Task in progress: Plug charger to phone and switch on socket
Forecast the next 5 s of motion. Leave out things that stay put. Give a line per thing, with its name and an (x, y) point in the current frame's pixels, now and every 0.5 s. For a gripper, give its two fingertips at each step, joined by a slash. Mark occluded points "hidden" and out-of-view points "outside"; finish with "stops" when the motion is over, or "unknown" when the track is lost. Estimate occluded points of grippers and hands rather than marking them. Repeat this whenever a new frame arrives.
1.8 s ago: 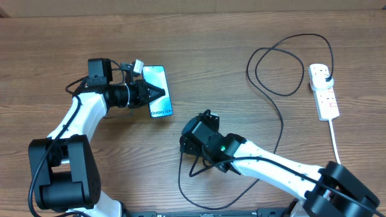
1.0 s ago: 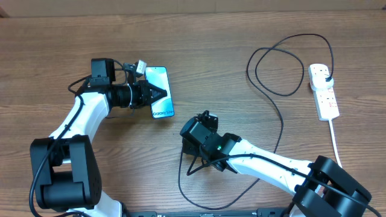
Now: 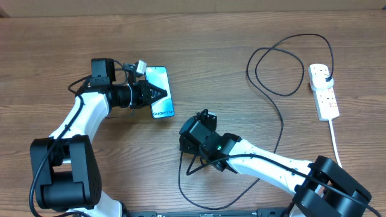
robot's right gripper: (182, 139)/(198, 143) (180, 141)/(193, 144) (182, 145)/(189, 147) (181, 148)/(188, 149) (173, 131)/(187, 132) (178, 148)/(191, 149) (185, 147)/(195, 148) (187, 146)/(191, 147) (189, 146)/(190, 146) (190, 146)/(190, 146) (193, 148)/(193, 148)

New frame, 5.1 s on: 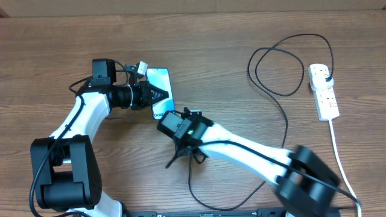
Galaxy smartphone: (160, 93) (160, 91) (165, 93) (168, 94) (168, 94) (167, 92) (167, 90) (167, 90) stops
black charger cable plug: hidden hidden hidden (172, 133) (177, 131) (178, 132) (178, 132) (176, 130) (173, 128) (173, 126) (173, 124)
robot's left gripper: (167, 94)/(167, 94) (167, 91)/(167, 91) (170, 92)/(170, 92) (175, 94)/(175, 94) (174, 94)/(174, 94) (173, 93)/(174, 93) (173, 91)/(173, 90) (174, 91)/(174, 91) stops
robot's right gripper: (191, 146)/(191, 146) (184, 145)/(184, 145) (171, 151)/(171, 151) (174, 140)/(174, 140) (179, 141)/(179, 141) (179, 141)/(179, 141) (179, 141)/(179, 141) (176, 139)/(176, 139) (173, 138)/(173, 138) (171, 135)/(171, 135) (172, 134)/(172, 134)

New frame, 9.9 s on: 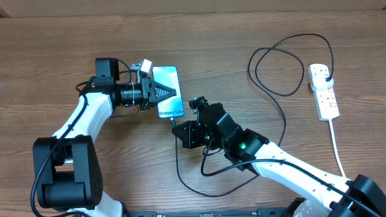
Galaxy smartphone: (168, 92) (166, 93) (170, 96) (175, 100) (176, 103) (161, 102) (152, 106) (146, 107) stops
black charger cable plug: (173, 122) (171, 122) hidden hidden (175, 125) (182, 118) (182, 119) (182, 119) (182, 119) hidden hidden
robot's left gripper: (175, 93)/(175, 93) (174, 94)/(174, 94) (173, 98)/(173, 98) (183, 103)/(183, 103) (183, 105)/(183, 105) (166, 104)/(166, 104) (155, 108)/(155, 108) (148, 110)/(148, 110) stops
robot's right gripper: (175, 129)/(175, 129) (172, 129)/(172, 129) (171, 133)/(171, 133) (171, 132)/(171, 132) (175, 130)/(175, 130) (197, 135)/(197, 135) (188, 130)/(208, 131) (188, 131)/(209, 132) (185, 123)/(207, 126) (179, 117)/(196, 119) (178, 124)/(191, 124)

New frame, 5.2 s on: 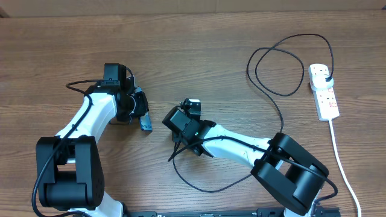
robot's right gripper: (177, 127)/(191, 127) (190, 131)/(205, 133) (193, 137)/(211, 139) (185, 129)/(213, 132) (191, 129)/(218, 134) (189, 124)/(207, 130) (187, 128)/(201, 134) (192, 133)/(202, 137) (195, 135)/(203, 138) (198, 134)/(203, 136) (196, 132)/(204, 135)

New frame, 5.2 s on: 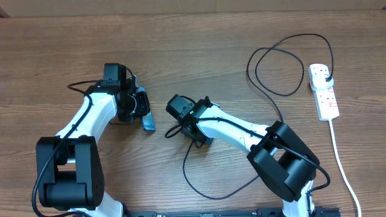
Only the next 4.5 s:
Galaxy smartphone: (145, 108) (145, 99) (145, 91) (145, 84) (145, 84) (145, 84) (145, 84) (145, 84) (145, 84) (146, 88)
black charger cable plug: hidden hidden hidden (168, 124) (163, 121) (158, 118) (156, 116) (158, 115) (157, 116) (157, 119)
robot's left gripper: (148, 110)/(148, 110) (149, 110)/(149, 110) (154, 92)/(154, 92) (153, 85)/(153, 85) (153, 85)/(153, 85) (152, 83)/(152, 83) (152, 83)/(152, 83) (152, 83)/(152, 83) (153, 84)/(153, 84) (154, 88)/(154, 88)
robot's right gripper: (197, 132)/(203, 135) (201, 134)/(201, 134) (193, 122)/(193, 122) (167, 142)/(167, 142) (160, 142)/(160, 142) (158, 129)/(158, 129) (159, 127)/(159, 127) (163, 125)/(163, 125) (160, 126)/(160, 126) (160, 127)/(160, 127)

